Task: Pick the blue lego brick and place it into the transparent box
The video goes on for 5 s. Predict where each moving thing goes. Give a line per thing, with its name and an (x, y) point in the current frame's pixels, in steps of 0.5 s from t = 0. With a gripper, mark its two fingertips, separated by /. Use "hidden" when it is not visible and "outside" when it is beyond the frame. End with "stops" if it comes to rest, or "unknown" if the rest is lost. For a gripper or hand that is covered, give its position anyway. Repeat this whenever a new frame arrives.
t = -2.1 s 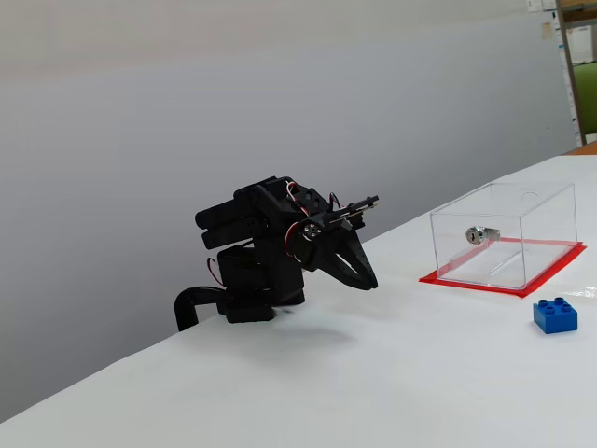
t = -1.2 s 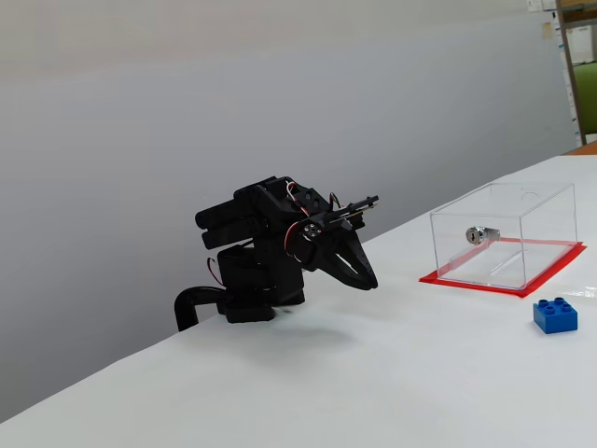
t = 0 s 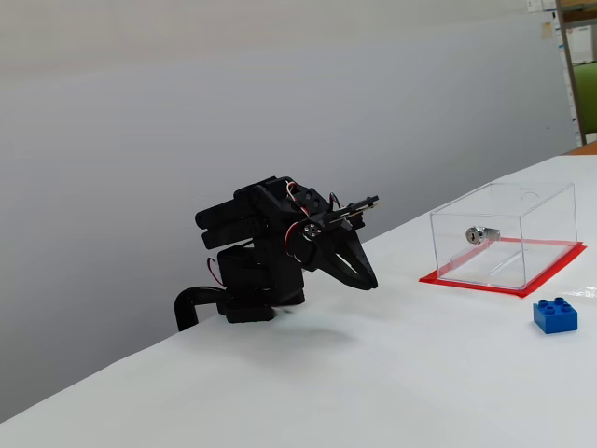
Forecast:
black robot gripper: (369, 288)/(376, 286) (369, 288)/(376, 286) (369, 288)/(376, 286) (369, 288)/(376, 286) (369, 288)/(376, 286) (369, 288)/(376, 286) (369, 285)/(376, 282) (373, 265)/(379, 264) (393, 239)/(399, 238) (430, 231)/(442, 225) (467, 255)/(481, 244)

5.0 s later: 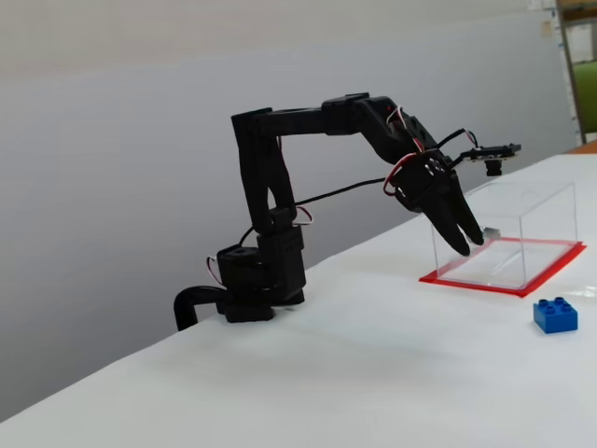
blue lego brick: (555, 315) (555, 315) (555, 315) (555, 315) (555, 315) (557, 316) (559, 316) (560, 314) (562, 312) (573, 246) (543, 140)
black robot gripper: (467, 255)/(481, 244) (510, 276)/(518, 264) (530, 285)/(534, 272) (538, 301)/(541, 285) (549, 315)/(551, 299) (552, 323)/(553, 304) (555, 331)/(554, 309) (559, 330)/(558, 309) (562, 329)/(562, 310) (575, 262)/(572, 245) (547, 151)/(544, 140)

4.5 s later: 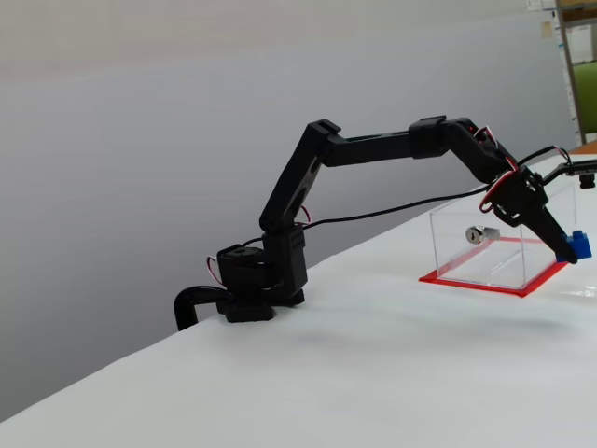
blue lego brick: (573, 246) (543, 140) (517, 60) (503, 85) (489, 127) (490, 144) (504, 243) (538, 247) stops
black robot gripper: (575, 262)/(572, 245) (547, 151)/(544, 140) (523, 66)/(520, 61) (513, 90)/(510, 85) (497, 134)/(496, 129) (499, 153)/(498, 147) (486, 149)/(505, 149) (486, 149)/(505, 149) (488, 151)/(494, 150) (481, 125)/(484, 123) (470, 85)/(472, 82)

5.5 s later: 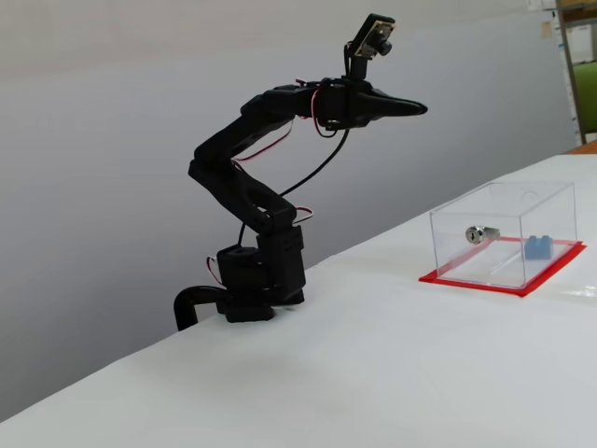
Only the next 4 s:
black robot gripper: (423, 112)/(426, 109) (388, 200)/(396, 197) (384, 261)/(392, 258) (382, 252)/(389, 249) (373, 278)/(380, 275) (369, 288)/(376, 286) stops

